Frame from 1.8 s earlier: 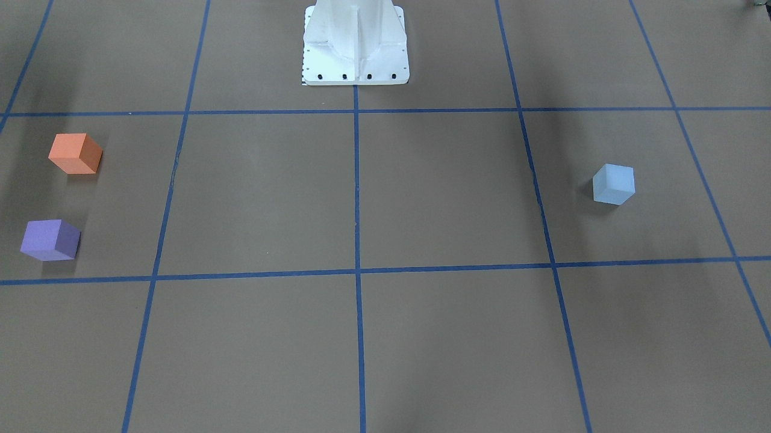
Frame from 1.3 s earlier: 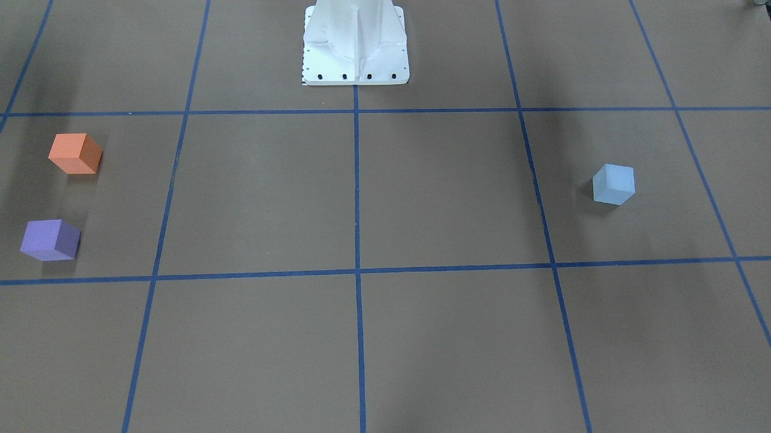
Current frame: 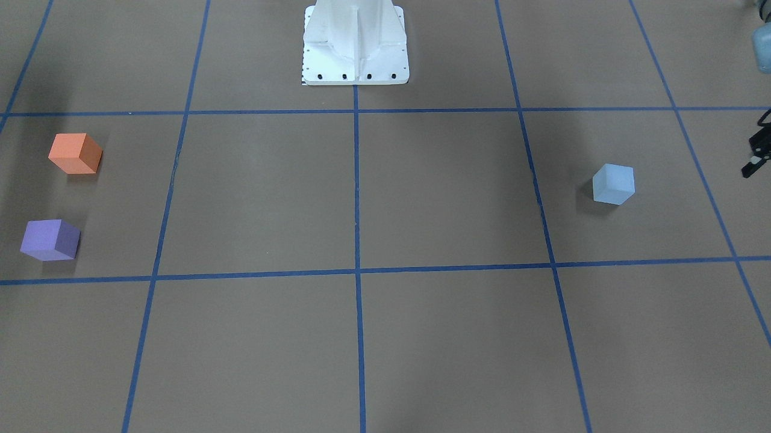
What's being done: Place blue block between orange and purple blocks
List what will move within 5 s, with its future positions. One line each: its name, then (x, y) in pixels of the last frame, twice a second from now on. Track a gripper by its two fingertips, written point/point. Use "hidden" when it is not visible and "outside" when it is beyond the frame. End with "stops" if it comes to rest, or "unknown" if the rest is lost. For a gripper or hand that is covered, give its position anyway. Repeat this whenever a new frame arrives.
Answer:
light blue block: (613, 184) (613, 184) (613, 184) (613, 184) (612, 183) (594, 181) (547, 179) (470, 177) (393, 174) (357, 174) (356, 174)
robot's left gripper: outside/(758, 173) (713, 206)/(665, 191) (654, 200)/(611, 192) (639, 186)/(598, 179) (628, 179)/(594, 172) (608, 176)/(584, 170) (549, 176)/(523, 170) (432, 163)/(409, 159) (374, 162)/(352, 159) (377, 170)/(342, 165) (416, 180)/(371, 173)

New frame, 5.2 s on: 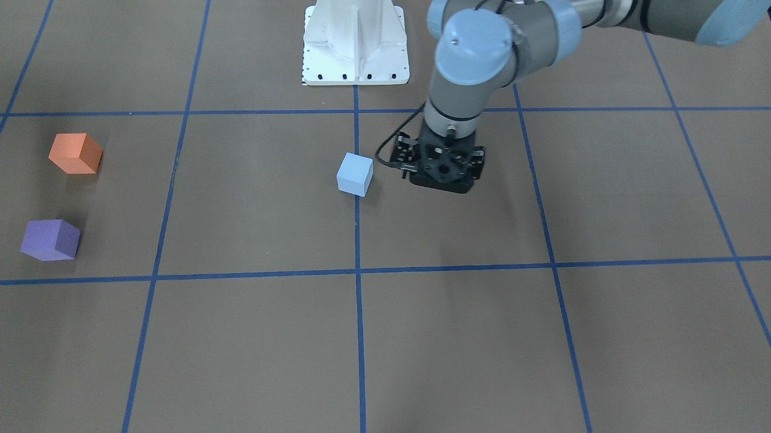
light blue block: (355, 174) (355, 174) (355, 174) (355, 174) (355, 174) (355, 174) (350, 176) (306, 185) (248, 195) (163, 202) (116, 197)
robot's left gripper: (448, 184)/(402, 176) (614, 212)/(561, 198) (759, 214)/(699, 202) outside outside stops
robot's right gripper: outside (120, 134)/(75, 145) (285, 109)/(238, 111) (356, 123)/(311, 120) (383, 160)/(341, 155) (377, 171)/(337, 165) (373, 172)/(337, 167) (357, 177)/(331, 175) (262, 188)/(233, 189) (139, 196)/(108, 200) (72, 179)/(45, 183)

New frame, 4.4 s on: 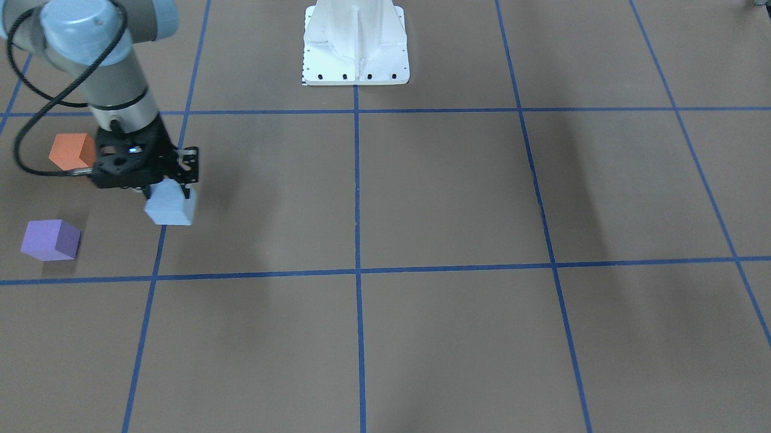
light blue block: (171, 203) (124, 198) (78, 193) (52, 191) (56, 193) (61, 195) stops
robot's right gripper: (159, 196)/(127, 200) (78, 182)/(50, 186) (62, 174)/(36, 176) (68, 183)/(40, 186) (73, 176)/(26, 183) outside outside outside stops

